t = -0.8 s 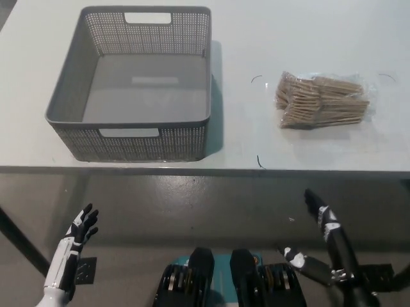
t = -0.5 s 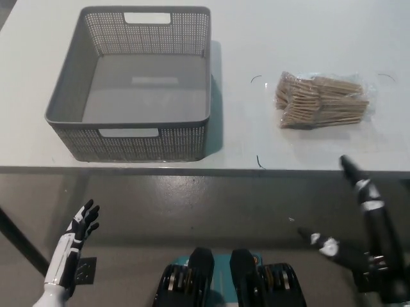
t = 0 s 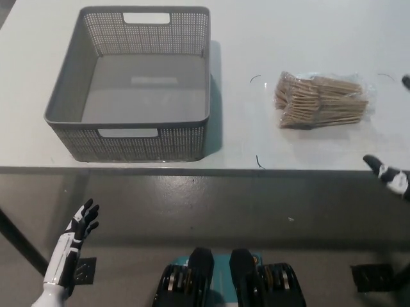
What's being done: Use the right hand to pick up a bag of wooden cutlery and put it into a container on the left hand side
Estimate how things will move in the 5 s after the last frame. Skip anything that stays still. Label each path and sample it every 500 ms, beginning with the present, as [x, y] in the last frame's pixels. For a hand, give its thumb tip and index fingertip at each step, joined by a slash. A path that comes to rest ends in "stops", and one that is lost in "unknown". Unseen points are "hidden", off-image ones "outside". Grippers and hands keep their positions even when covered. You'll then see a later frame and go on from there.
clear bag of wooden cutlery: [324, 100] [324, 100] [324, 100] [324, 100] [324, 100] [324, 100] [324, 100] [323, 101] [322, 101] [320, 104] [316, 106]
left robot hand: [84, 220]/[91, 200] [84, 223]/[92, 204] [87, 225]/[96, 206] [89, 227]/[99, 208] [92, 229]/[102, 209] [97, 233]/[107, 213] [100, 236]/[110, 216] [101, 237]/[111, 217] [105, 236]/[115, 217] [107, 234]/[118, 214] [109, 234]/[120, 214]
right robot hand: [365, 157]/[404, 78] [399, 85]/[409, 13] [375, 80]/[377, 12] [349, 83]/[342, 20] [332, 95]/[325, 40] [332, 101]/[325, 50] [335, 110]/[329, 62] [336, 124]/[331, 77] [333, 130]/[331, 84] [320, 130]/[320, 84] [310, 131]/[308, 84]

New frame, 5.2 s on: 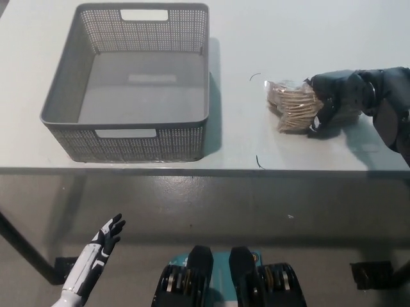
clear bag of wooden cutlery: [315, 106] [318, 102] [317, 73] [306, 12] [186, 0] [94, 36] [102, 63] [113, 107] stops
left robot hand: [110, 234]/[120, 214] [110, 232]/[120, 212] [110, 232]/[120, 212] [110, 232]/[120, 212] [110, 237]/[121, 217] [113, 245]/[122, 224] [117, 248]/[123, 224] [117, 246]/[124, 221] stops
right robot hand: [309, 132]/[305, 84] [310, 122]/[313, 81] [306, 87]/[311, 57] [289, 15]/[295, 10] [166, 7]/[176, 0] [88, 57]/[101, 4] [99, 78]/[104, 22] [122, 72]/[123, 18] [165, 3]/[183, 0] [251, 53]/[279, 0] [301, 154]/[327, 74]

